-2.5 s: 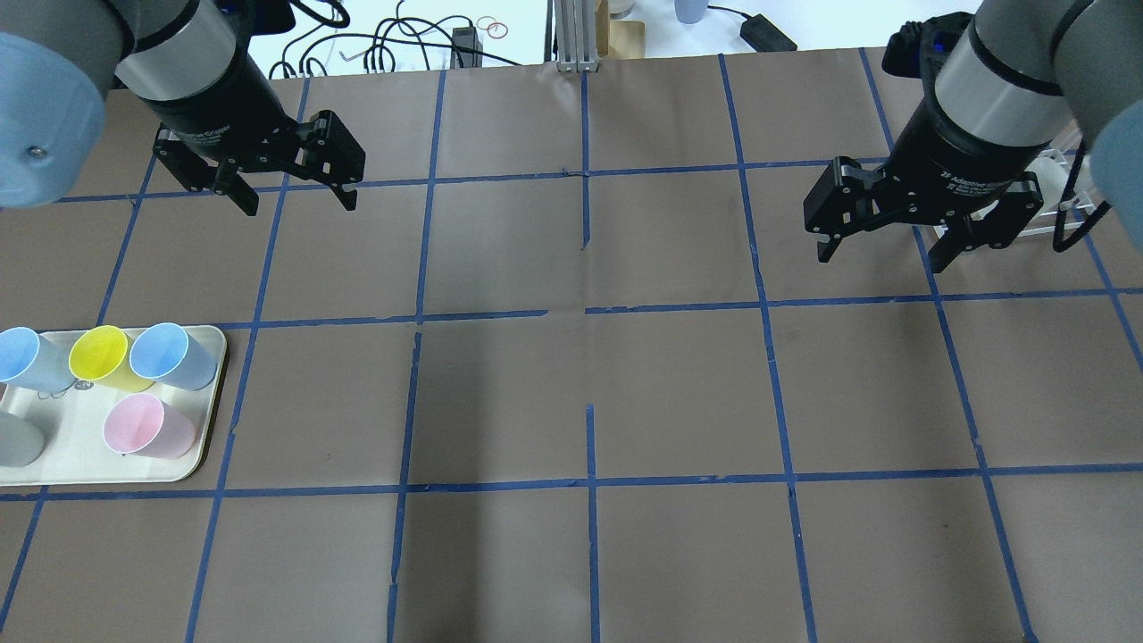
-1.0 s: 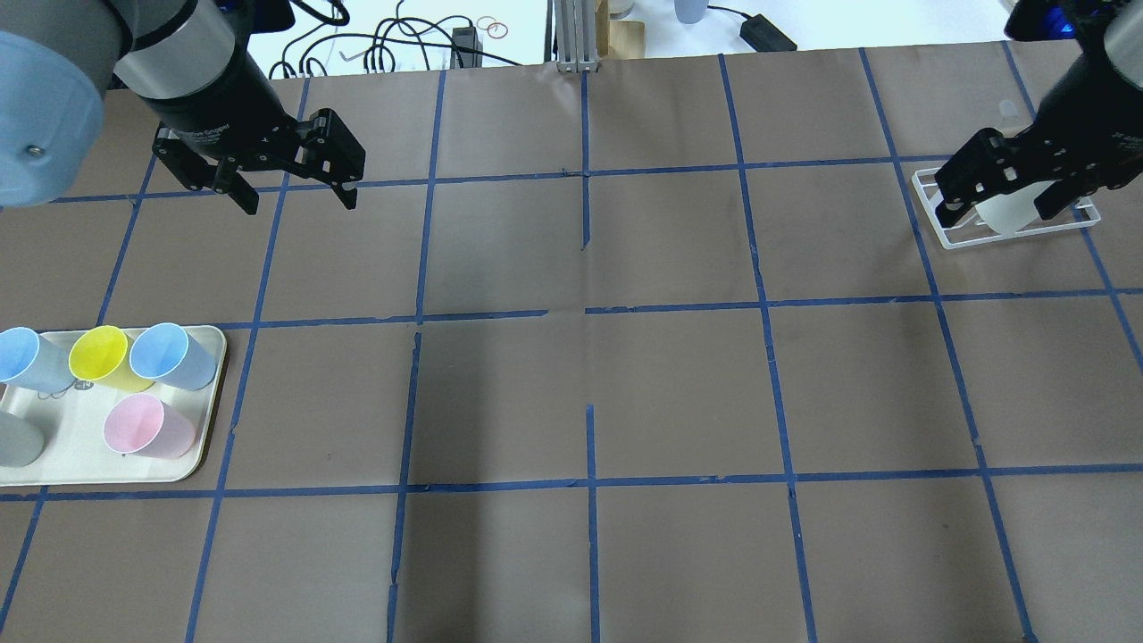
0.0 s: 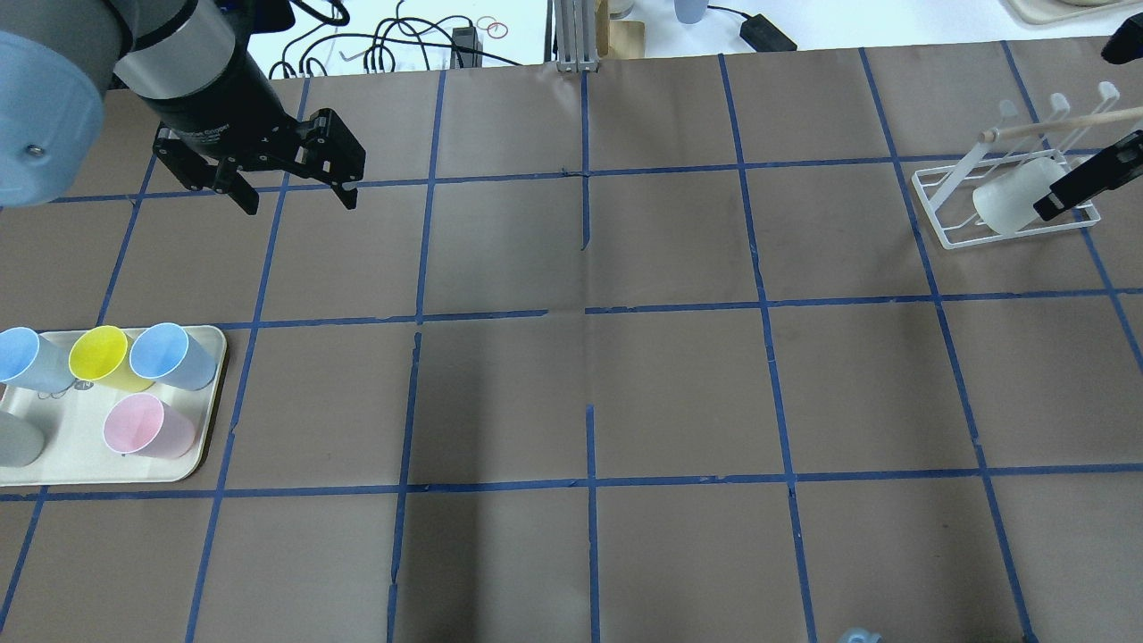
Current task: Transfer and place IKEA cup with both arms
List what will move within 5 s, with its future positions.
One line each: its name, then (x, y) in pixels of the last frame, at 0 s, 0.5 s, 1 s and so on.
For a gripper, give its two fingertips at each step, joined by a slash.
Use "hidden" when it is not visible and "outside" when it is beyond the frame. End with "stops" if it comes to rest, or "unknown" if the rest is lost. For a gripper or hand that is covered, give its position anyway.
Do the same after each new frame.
robot's right gripper: (1082, 206)/outside (1102, 194)/outside (1098, 191)/outside (1091, 194)/outside (1083, 193)/(1138, 154) (1073, 200)/(1127, 162) (1075, 196)/(1117, 168) (1076, 196)/(1117, 169) (1068, 193)/(1112, 169) (1057, 185)/(1101, 162) (1054, 184)/(1097, 162)

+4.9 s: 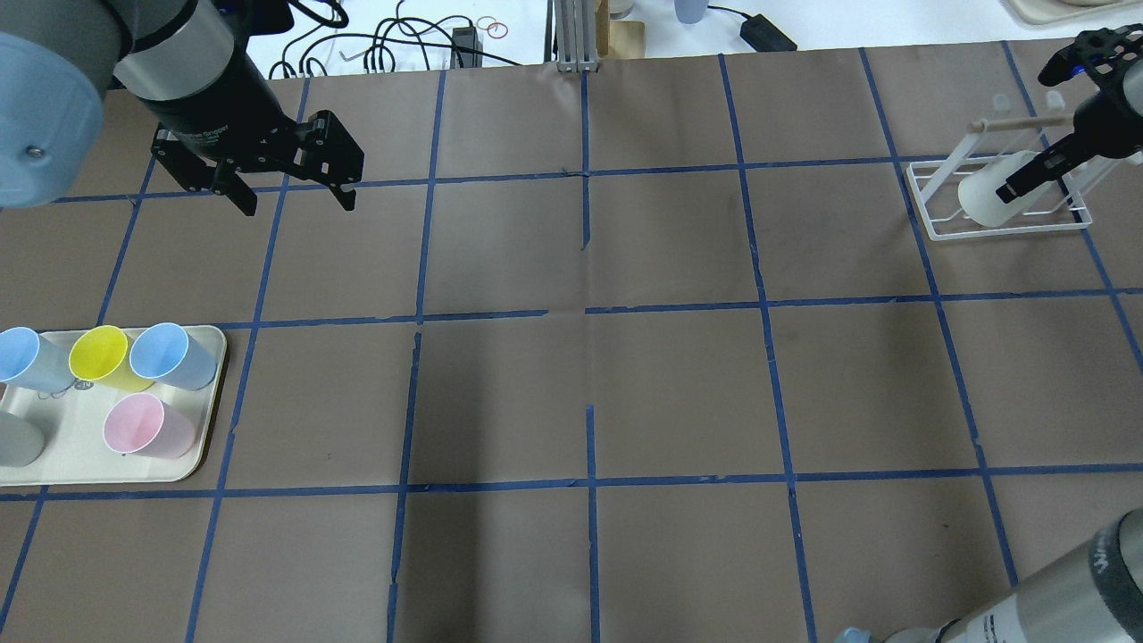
white plastic cup: (1000, 188) (1013, 186) (1026, 184) (1035, 181) (1030, 175) (1026, 169) (911, 147) (765, 121) (620, 95) (574, 90) (560, 91)
robot's left gripper: (291, 202)/(372, 197) (289, 202)/(370, 197) (290, 203)/(370, 198) (285, 203)/(364, 197) (274, 207)/(341, 188) (333, 218)/(378, 176) (418, 204)/(440, 143) (470, 162)/(472, 85) (498, 147)/(493, 63) (512, 131)/(503, 44) (513, 107)/(502, 25)
robot's right gripper: (1056, 183)/(1099, 161) (1053, 179)/(1096, 157) (1068, 182)/(1113, 160) (1096, 175)/outside (1126, 160)/outside (1116, 162)/outside (864, 155)/(911, 148) (675, 136)/(711, 152) (603, 87)/(627, 125) (593, 64)/(610, 113) (577, 69)/(593, 119)

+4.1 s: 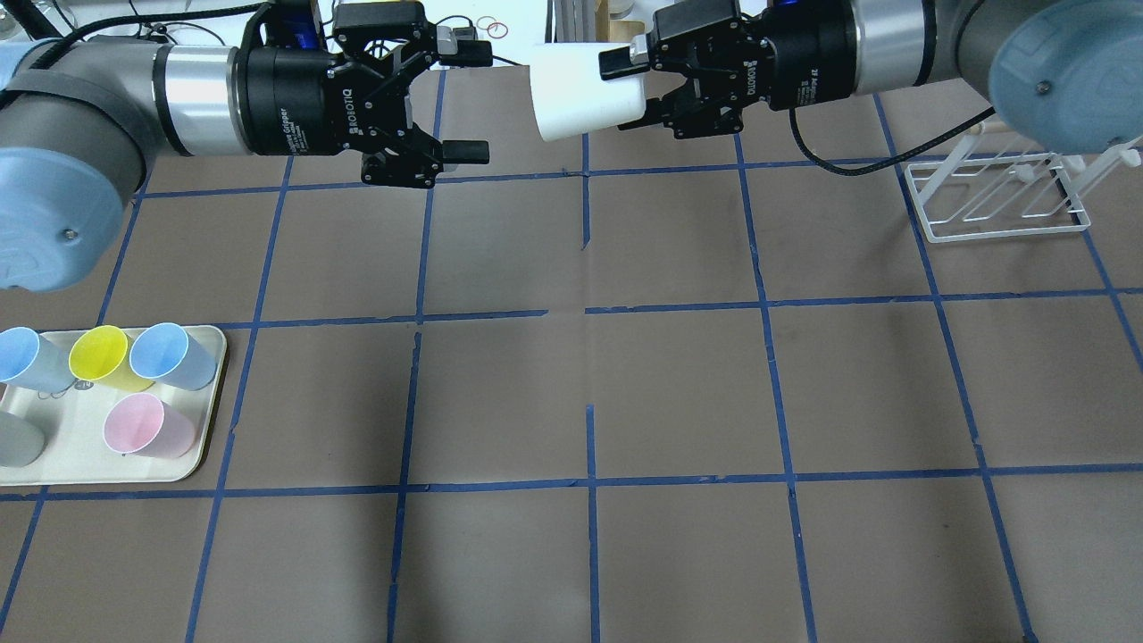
white plastic cup: (586, 89) (571, 90) (556, 92) (541, 93) (540, 94) (538, 94) (498, 119) (421, 166) (314, 211) (145, 295) (1, 381)
robot's left gripper: (502, 146)/(497, 61) (513, 124)/(503, 38) (514, 102)/(502, 20) (523, 98)/(511, 17) (538, 77)/(535, 49) (537, 65)/(536, 61) (532, 63)/(532, 59) (490, 124)/(491, 122) (375, 183)/(377, 182) (196, 258)/(199, 258) (64, 351)/(66, 351)
robot's right gripper: (597, 68)/(618, 112) (592, 67)/(608, 116) (571, 71)/(587, 121) (556, 77)/(574, 127) (551, 73)/(568, 123) (552, 70)/(569, 124) (579, 42)/(599, 122) (658, 72)/(683, 145) (709, 173)/(767, 225) (806, 228)/(894, 259) (839, 251)/(951, 264)

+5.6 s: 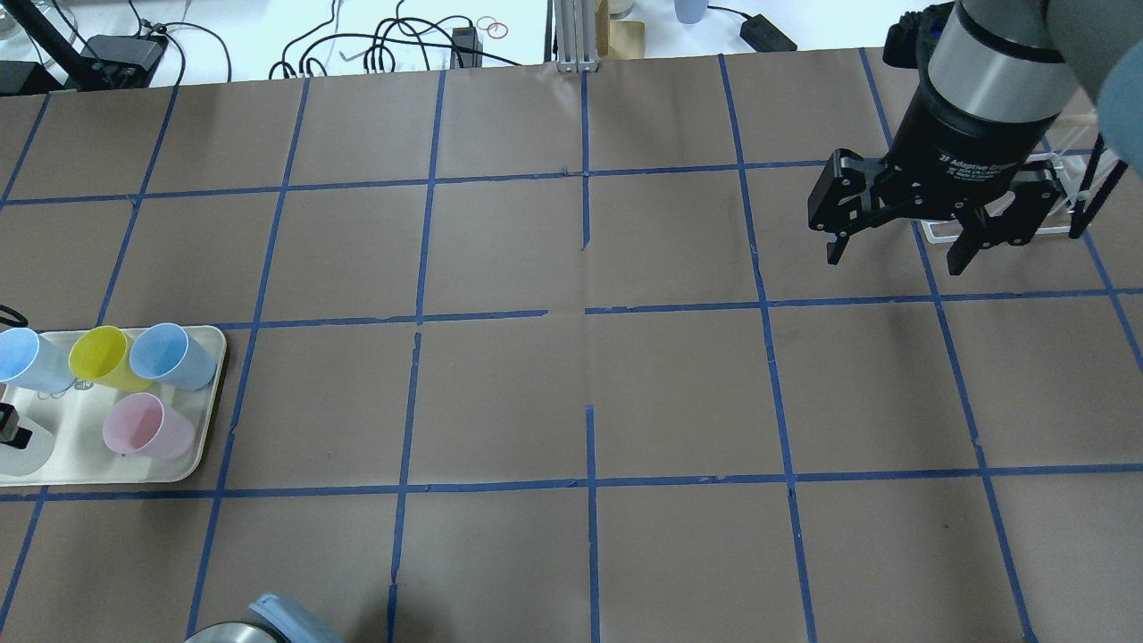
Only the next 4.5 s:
white plastic cup: (7, 445) (32, 451) (45, 448) (49, 445) (56, 442) (66, 439) stops
robot's left gripper: (96, 402)/(98, 403) (132, 413)/(134, 413) (144, 414)/(146, 414) (148, 407)/(151, 407) (149, 403)/(153, 403) (119, 393)/(167, 396) (86, 347)/(142, 354) (99, 270)/(162, 277) (191, 239)/(266, 237) (276, 246)/(358, 243)
robot's right gripper: (841, 257)/(956, 269) (837, 250)/(950, 261) (835, 248)/(946, 252) (833, 251)/(944, 253) (830, 254)/(941, 257) (826, 258)/(936, 263) (822, 257)/(932, 267) (823, 256)/(933, 267) (825, 253)/(936, 263) (829, 251)/(941, 260)

